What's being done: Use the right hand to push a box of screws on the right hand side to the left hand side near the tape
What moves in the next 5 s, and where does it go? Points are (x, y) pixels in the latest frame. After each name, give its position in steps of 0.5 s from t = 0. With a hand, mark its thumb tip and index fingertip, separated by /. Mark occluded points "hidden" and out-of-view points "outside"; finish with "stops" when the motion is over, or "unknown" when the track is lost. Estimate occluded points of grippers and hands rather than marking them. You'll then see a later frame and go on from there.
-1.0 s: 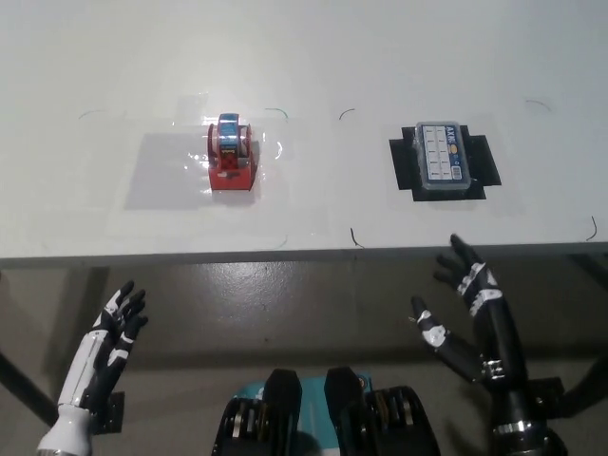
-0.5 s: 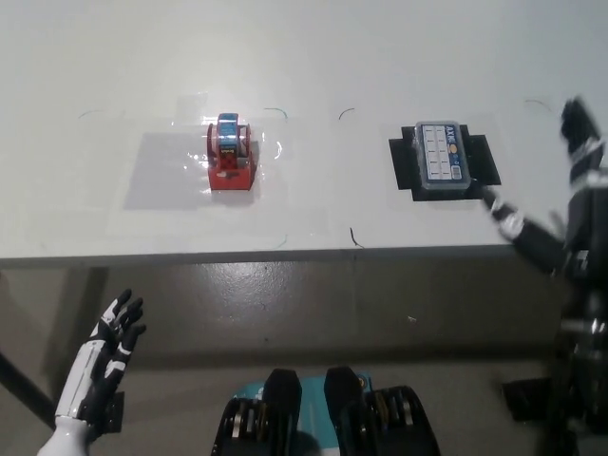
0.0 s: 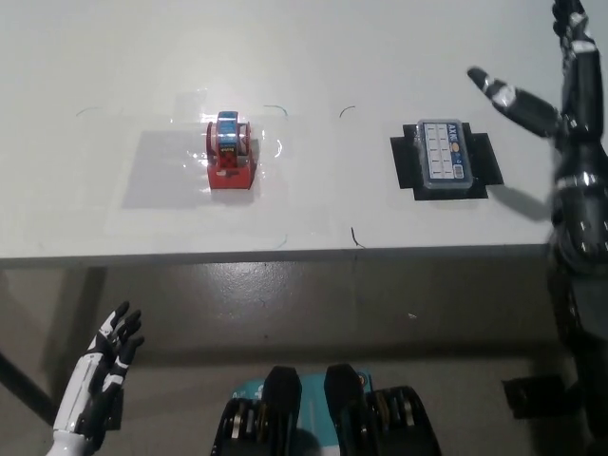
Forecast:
clear plastic box of screws: (443, 156) (443, 156) (443, 156) (441, 155) (431, 154) (403, 159) (359, 168) (333, 174) (318, 176) (284, 185) (257, 188)
red tape dispenser: (230, 154) (230, 154) (230, 154) (228, 154) (222, 155) (222, 155) (222, 155) (222, 155) (222, 155) (221, 155) (208, 154)
left robot hand: (142, 339)/(126, 304) (143, 359)/(127, 324) (142, 373)/(128, 338) (144, 378)/(129, 342) (144, 381)/(130, 345) (143, 393)/(128, 357) (143, 405)/(128, 369) (145, 413)/(131, 376) (146, 416)/(132, 379) (147, 413)/(133, 375) (147, 410)/(133, 373)
right robot hand: (470, 71)/(566, 0) (446, 93)/(513, 34) (451, 118)/(516, 69) (449, 142)/(513, 102) (414, 142)/(479, 107) (371, 143)/(435, 114) (336, 144)/(398, 122) (321, 141)/(378, 129) (311, 138)/(365, 132) (283, 140)/(333, 139) (271, 136)/(312, 146)

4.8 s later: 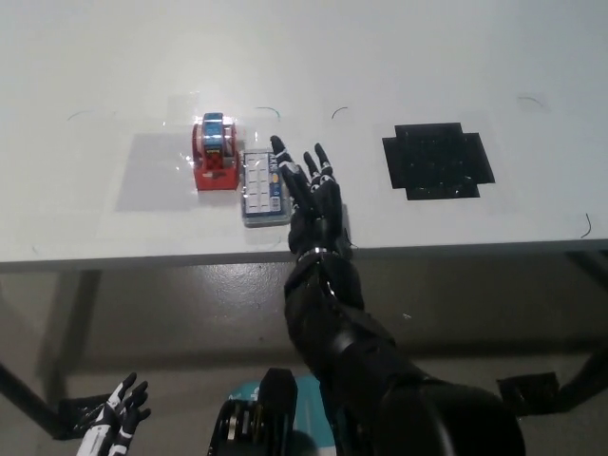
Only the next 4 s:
clear plastic box of screws: (265, 188) (244, 189) stops
red tape dispenser: (216, 154) (197, 153) stops
left robot hand: (148, 411)/(134, 374) (146, 407)/(132, 370) (144, 401)/(130, 365) (144, 398)/(131, 362) (137, 371)/(123, 335) (129, 346)/(112, 311) (123, 339)/(105, 304) (122, 343)/(104, 307) (122, 345)/(104, 310)
right robot hand: (275, 138)/(318, 144) (266, 134)/(302, 149) (294, 103)/(350, 97) (347, 87)/(424, 50) (396, 220)/(479, 137) (424, 335)/(497, 232) (427, 353)/(483, 268) (431, 349)/(487, 272) (429, 351)/(485, 275)

